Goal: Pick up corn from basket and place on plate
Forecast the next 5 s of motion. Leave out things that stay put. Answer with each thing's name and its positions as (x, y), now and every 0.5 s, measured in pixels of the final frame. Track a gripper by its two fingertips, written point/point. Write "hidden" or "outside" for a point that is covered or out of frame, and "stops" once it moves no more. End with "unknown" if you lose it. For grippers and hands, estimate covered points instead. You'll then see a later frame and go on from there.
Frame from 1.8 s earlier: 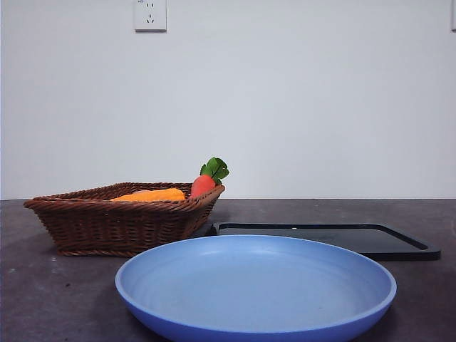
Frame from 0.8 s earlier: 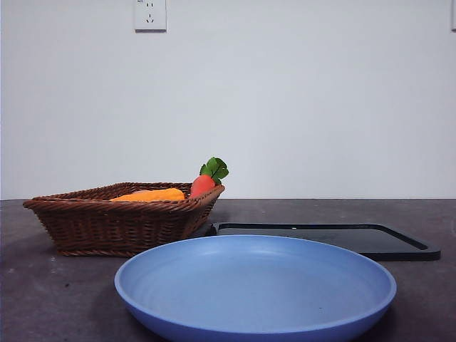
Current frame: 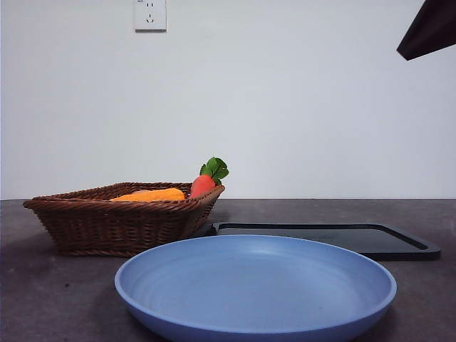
blue plate: (256, 290) (256, 290) (256, 290) (256, 290) (256, 290) (282, 244) (340, 162) (370, 136) (372, 138) (373, 140) (337, 170)
orange corn cob: (147, 200) (147, 200) (147, 200) (147, 200) (147, 200) (147, 200) (147, 200) (147, 200) (147, 200) (144, 199) (151, 121)
left gripper: outside outside (10, 26)/(10, 26) (10, 26)/(10, 26) (13, 32)/(14, 31) (39, 71)/(59, 63) (97, 137)/(136, 129) (138, 177)/(170, 182) (140, 193)/(171, 201) (136, 199)/(163, 207) (140, 116)/(173, 124)
right gripper: (401, 54)/(405, 57) (384, 87)/(403, 102) (365, 136)/(397, 160) (341, 235)/(376, 251) (337, 267)/(366, 267) (371, 219)/(386, 214) (424, 135)/(435, 137) (452, 113)/(455, 119) (455, 114)/(455, 121) (453, 115)/(455, 122) (417, 149)/(428, 151)

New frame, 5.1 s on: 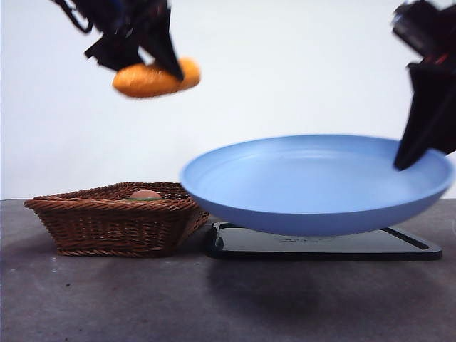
blue plate: (317, 185) (281, 183) (283, 186) (292, 189) (311, 198) (309, 218) (309, 227) stops
orange corn cob: (156, 79) (231, 105) (259, 165) (278, 169) (332, 185) (325, 208) (322, 218) stops
left gripper: (144, 71)/(181, 79) (215, 97)/(265, 101) (253, 158)/(292, 167) (244, 140)/(279, 130) (235, 86)/(262, 56) (235, 81)/(262, 51) (234, 80)/(261, 50) (232, 80)/(259, 50) (234, 78)/(256, 54) (240, 70)/(247, 65) (246, 68)/(249, 66)
right gripper: (398, 167)/(413, 167) (365, 185)/(379, 192) (366, 187)/(382, 194) (374, 189)/(388, 196) (389, 194)/(398, 201) (377, 211)/(386, 216) (374, 206)/(393, 216) (381, 103)/(407, 117) (404, 84)/(429, 99) (419, 121)/(427, 126) (420, 126)/(426, 129)

